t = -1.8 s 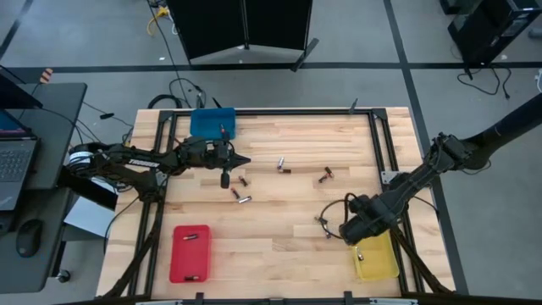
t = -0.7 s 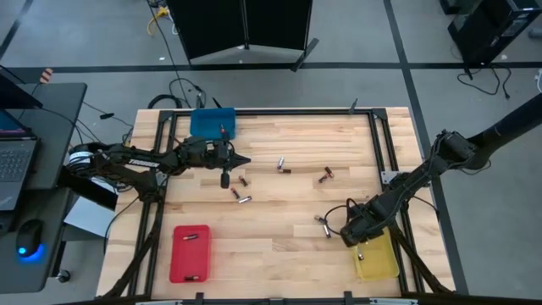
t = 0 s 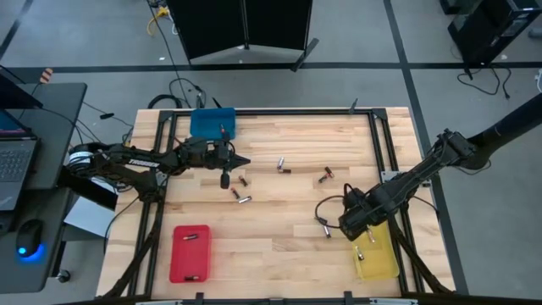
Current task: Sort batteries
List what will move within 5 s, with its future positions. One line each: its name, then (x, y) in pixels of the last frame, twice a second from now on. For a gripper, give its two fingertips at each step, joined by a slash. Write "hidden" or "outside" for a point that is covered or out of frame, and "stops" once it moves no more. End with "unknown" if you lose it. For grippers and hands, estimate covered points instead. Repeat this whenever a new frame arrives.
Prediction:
gray and orange battery: (235, 193) (235, 193) (235, 193) (235, 193) (235, 193) (235, 193) (235, 193) (234, 197) (234, 204) stops
robot's left gripper: (251, 161)/(251, 161) (251, 162)/(251, 162) (250, 169)/(250, 169) (244, 182)/(244, 182) (245, 183)/(244, 185) (245, 179)/(242, 186) (244, 181)/(242, 186) (240, 186)/(239, 188) (220, 213)/(220, 216) (202, 246)/(202, 248) (192, 246)/(192, 248)
robot's right gripper: (361, 226)/(369, 220) (333, 193)/(336, 189) (306, 190)/(307, 189) (302, 190)/(303, 188) (301, 188)/(302, 186) (301, 188)/(302, 186) (301, 188)/(302, 187) (301, 188)/(301, 187) (298, 186)/(298, 185) (296, 181)/(296, 180) (296, 181)/(296, 180)

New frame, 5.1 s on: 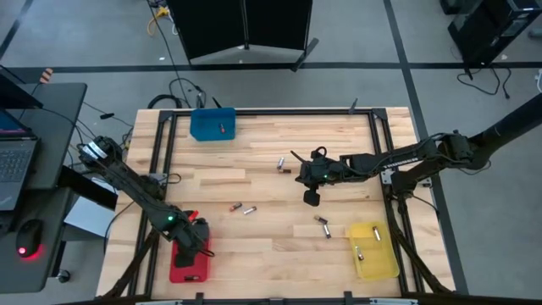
robot's left gripper: (192, 245)/(192, 249) (193, 245)/(192, 252) (209, 226)/(209, 226) (232, 210)/(232, 212) (260, 195)/(260, 196) (266, 182)/(266, 182) stops
robot's right gripper: (296, 181)/(296, 180) (296, 181)/(296, 180) (296, 181)/(296, 180) (296, 181)/(296, 180) (305, 197)/(305, 196) (313, 204)/(313, 202) (313, 217)/(314, 215) (319, 227)/(323, 221) (325, 234)/(331, 228) (329, 231)/(330, 229) (335, 238)/(336, 235)

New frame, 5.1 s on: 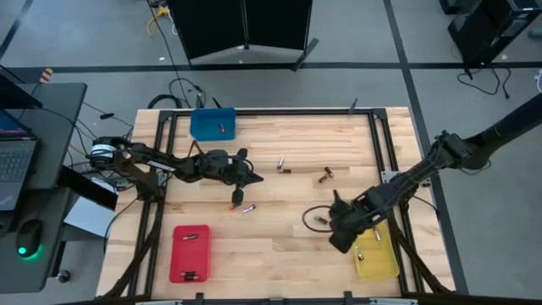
robot's right gripper: (346, 238)/(348, 235) (367, 242)/(370, 241) (364, 240)/(368, 238) (365, 242)/(371, 238) (343, 208)/(348, 204) (323, 171)/(328, 168) (325, 170)/(331, 166) (325, 171)/(331, 167) (328, 171)/(334, 168) (332, 170)/(334, 169) (311, 161)/(313, 159)

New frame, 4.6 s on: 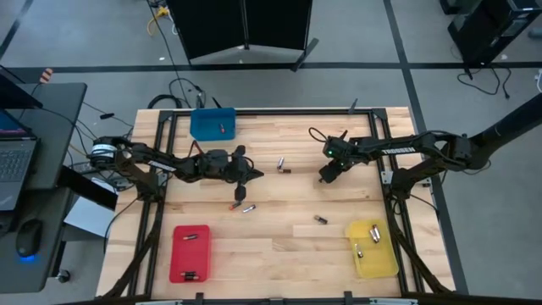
black and copper battery: hidden hidden hidden (285, 171) (285, 172) (285, 172) (282, 175) (268, 187) (259, 194) hidden hidden
robot's left gripper: (264, 174)/(264, 175) (270, 174)/(270, 174) (276, 173)/(275, 178) (285, 174)/(283, 183) (289, 171)/(287, 180) (294, 174)/(293, 180) (293, 178)/(292, 181) (284, 182)/(283, 185) (246, 204)/(245, 207) (208, 243)/(208, 246) (191, 254)/(191, 257)
robot's right gripper: (332, 170)/(334, 169) (301, 160)/(303, 158) (284, 169)/(285, 167) (284, 170)/(284, 168) (284, 172)/(284, 169) (284, 172)/(284, 169) (284, 175)/(284, 168) (290, 167)/(291, 157) (289, 164)/(291, 155) (291, 151)/(291, 150) (292, 145)/(293, 145)

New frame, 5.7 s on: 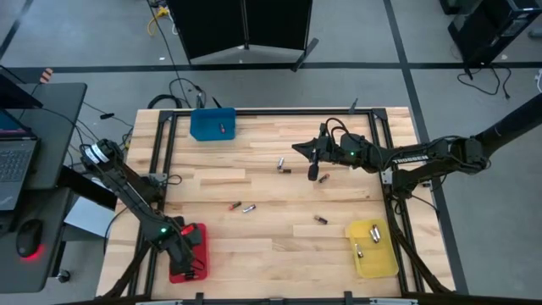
robot's left gripper: (183, 250)/(183, 255) (179, 248)/(180, 255) (206, 218)/(206, 218) (233, 205)/(233, 206) (231, 193)/(232, 198) (235, 196)/(236, 205) (235, 199)/(237, 207) (237, 195)/(238, 200) (237, 151)/(238, 153) (218, 124)/(220, 125) (223, 126)/(224, 127)
robot's right gripper: (292, 147)/(292, 146) (292, 147)/(292, 145) (292, 148)/(293, 147) (296, 161)/(297, 160) (298, 171)/(298, 170) stops

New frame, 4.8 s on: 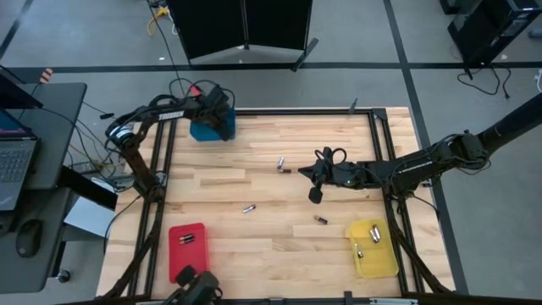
silver battery: (280, 163) (280, 163) (280, 163) (280, 163) (280, 163) (280, 163) (280, 163) hidden hidden hidden (294, 181)
robot's left gripper: (222, 125)/(223, 126) (222, 125)/(225, 127) (222, 117)/(225, 120) (225, 114)/(227, 118) (247, 130)/(248, 130) (243, 156)/(243, 157) stops
robot's right gripper: (298, 171)/(299, 170) (300, 172)/(300, 171) (300, 172)/(300, 171) (299, 173)/(300, 170) (296, 174)/(296, 174) (283, 168)/(284, 166) (281, 163)/(280, 156) (285, 165)/(281, 159) (285, 165)/(283, 161) (284, 159)/(284, 156) (325, 188)/(327, 186)

